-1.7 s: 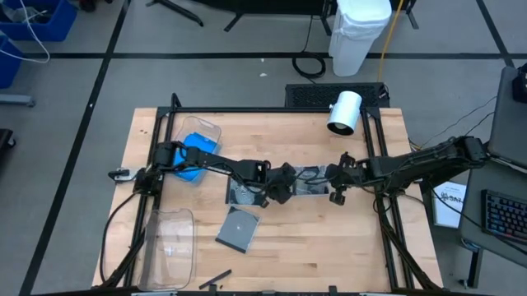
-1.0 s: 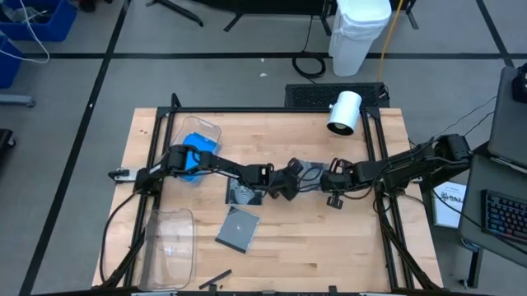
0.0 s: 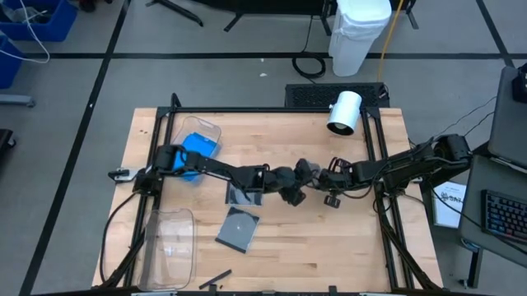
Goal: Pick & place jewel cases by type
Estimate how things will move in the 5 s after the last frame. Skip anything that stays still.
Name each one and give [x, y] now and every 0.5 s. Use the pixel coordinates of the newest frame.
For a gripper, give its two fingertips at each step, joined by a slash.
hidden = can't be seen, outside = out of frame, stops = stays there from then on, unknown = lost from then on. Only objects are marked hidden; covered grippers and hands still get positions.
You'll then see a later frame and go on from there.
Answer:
clear jewel case with dark insert: [310, 176] [312, 174] [314, 173] [314, 173] [313, 174] [308, 176] [299, 178] [298, 178] [297, 178] [292, 182] [289, 185]
robot's left gripper: [316, 175]/[312, 179] [319, 170]/[316, 174] [320, 174]/[317, 179] [320, 175]/[317, 180] [321, 178]/[318, 183] [322, 181]/[319, 187] [323, 182]/[320, 188] [324, 181]/[321, 187] [324, 179]/[321, 185] [325, 172]/[322, 178] [302, 158]/[298, 163]
robot's right gripper: [327, 185]/[327, 184] [317, 188]/[317, 187] stops

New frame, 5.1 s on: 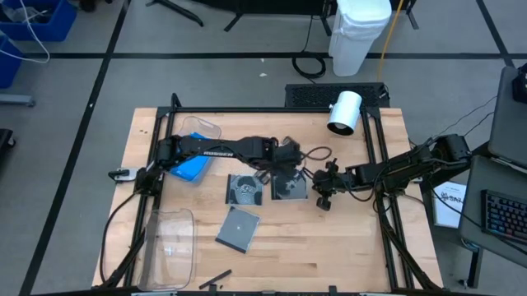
clear jewel case with dark insert: [289, 185] [289, 185] [289, 185] [289, 185] [291, 184] [294, 184] [295, 184] [296, 183] [298, 182] [299, 181] [304, 179]
robot's left gripper: [287, 159]/[283, 164] [263, 169]/[258, 171] [277, 183]/[272, 186] [281, 181]/[270, 187] [282, 181]/[273, 187] [289, 178]/[280, 182] [290, 181]/[281, 185] [308, 180]/[301, 186] [304, 179]/[297, 185] [307, 177]/[300, 184] [301, 176]/[294, 183]
robot's right gripper: [312, 187]/[313, 186] [312, 187]/[313, 186] [312, 188]/[313, 187] [312, 190]/[312, 189] [311, 190]/[311, 189] [311, 190]/[311, 189] [311, 190]/[311, 189] [308, 189]/[309, 188] [309, 189]/[309, 188] [308, 188]/[308, 188] [310, 172]/[310, 172]

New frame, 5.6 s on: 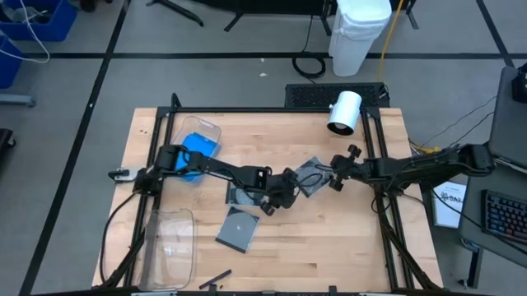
clear jewel case with dark insert: [311, 177] [308, 176] [305, 175] [304, 173] [303, 171] [303, 170] [302, 171] [304, 168] [306, 164] [311, 162] [313, 163]
jewel case with patterned cover: [245, 190] [245, 190] [245, 190] [240, 190] [235, 189] stops
robot's left gripper: [295, 190]/[289, 199] [298, 188]/[292, 196] [293, 182]/[287, 189] [300, 175]/[294, 181] [296, 172]/[288, 177] [297, 170]/[290, 175] [297, 171]/[290, 177] [302, 175]/[295, 180] [314, 159]/[309, 165] stops
robot's right gripper: [331, 162]/[331, 162] [322, 173]/[323, 173] [321, 174]/[321, 174] [320, 173]/[320, 173] [320, 174]/[320, 174] [320, 174]/[320, 174] [319, 174]/[319, 174] [319, 174]/[319, 174] [309, 178]/[309, 178] stops

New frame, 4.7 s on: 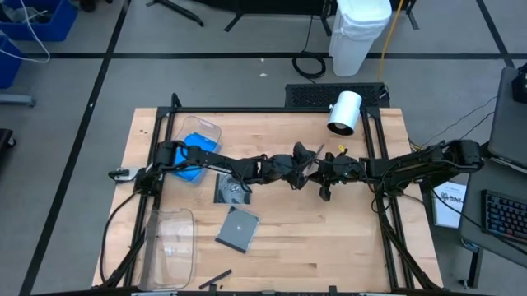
clear jewel case with dark insert: [312, 162] [314, 164] [313, 165] [312, 165] [312, 165] [311, 165] [309, 166] [308, 167] [309, 166] [301, 163] [294, 166]
robot's left gripper: [315, 158]/[310, 165] [315, 161]/[310, 167] [314, 159]/[309, 166] [314, 159]/[309, 166] [314, 159]/[309, 165] [313, 158]/[309, 165] [314, 159]/[309, 165] [312, 159]/[307, 166] [305, 152]/[305, 159] [273, 154]/[273, 157] [238, 150]/[239, 151]
robot's right gripper: [307, 177]/[307, 177] [304, 182]/[304, 182] [307, 182]/[307, 182] [316, 171]/[316, 170] [323, 149]/[321, 137] [321, 160]/[319, 146] [315, 166]/[313, 155] [314, 167]/[314, 166] [316, 163]/[316, 162] [314, 163]/[314, 161] [311, 167]/[311, 165]

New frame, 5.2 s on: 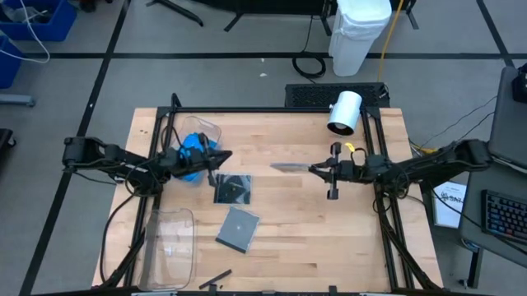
clear jewel case with dark insert: [291, 167] [285, 176] [284, 178] [284, 181] [283, 185] [284, 183] [284, 183] [285, 179] [262, 173] [212, 197] [187, 231]
robot's left gripper: [233, 152]/[233, 153] [235, 158]/[236, 160] [239, 158]/[239, 161] [271, 163]/[272, 174] [270, 173]/[269, 190] [269, 169]/[269, 187] [273, 168]/[274, 186] [274, 178]/[274, 180] [255, 172]/[256, 174] [209, 189]/[209, 191] [186, 238]/[187, 241]
robot's right gripper: [308, 167]/[308, 166] [302, 176]/[302, 175] [300, 178]/[300, 176] [301, 179]/[301, 178] [300, 180]/[300, 179] [301, 180]/[301, 179] [301, 180]/[301, 179] [301, 180]/[301, 178] [306, 183]/[305, 175] stops

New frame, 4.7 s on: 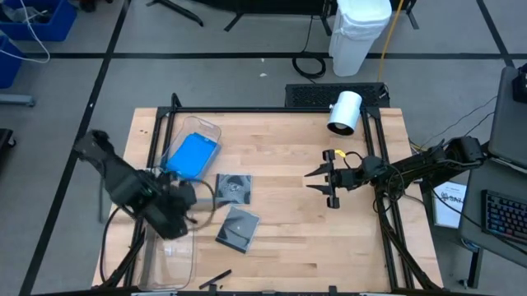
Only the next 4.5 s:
clear jewel case with dark insert: [189, 214] [185, 243] [173, 250] [168, 249] [169, 247] [174, 255] stops
robot's left gripper: [192, 205]/[192, 208] [179, 249]/[180, 251] [154, 262]/[155, 264] [137, 262]/[139, 265] [152, 250]/[157, 257] [168, 239]/[174, 248] [207, 213]/[212, 222] [227, 198]/[230, 203] [228, 188]/[228, 188] [254, 190]/[255, 191]

